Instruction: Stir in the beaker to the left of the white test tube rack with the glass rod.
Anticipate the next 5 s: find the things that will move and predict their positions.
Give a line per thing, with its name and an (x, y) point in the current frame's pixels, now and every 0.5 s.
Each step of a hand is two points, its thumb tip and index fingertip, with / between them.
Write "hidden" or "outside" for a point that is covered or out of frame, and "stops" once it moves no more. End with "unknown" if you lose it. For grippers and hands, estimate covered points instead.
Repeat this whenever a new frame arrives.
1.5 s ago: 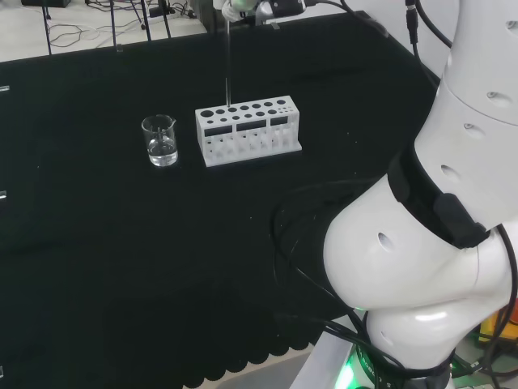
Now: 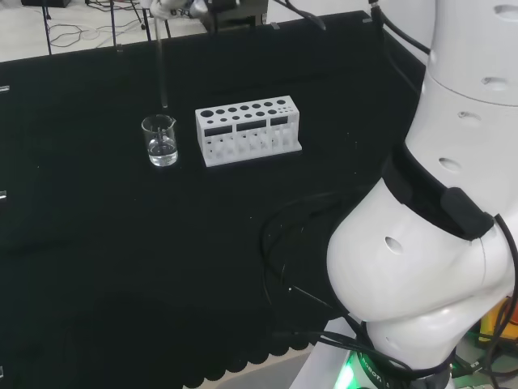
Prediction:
glass rod: (160, 58) (148, 71) (144, 82) (148, 89) (155, 92) (151, 97) (146, 100) (149, 102) (160, 102) (157, 108) (148, 111)
robot hand: (159, 14)/(148, 5) (145, 27)/(135, 18) (141, 39)/(130, 31) (145, 46)/(135, 38) (152, 48)/(142, 40) (149, 54)/(138, 46) (142, 58)/(132, 50) (146, 60)/(135, 52) (158, 61)/(147, 53) (154, 67)/(143, 58) (144, 70)/(133, 62)

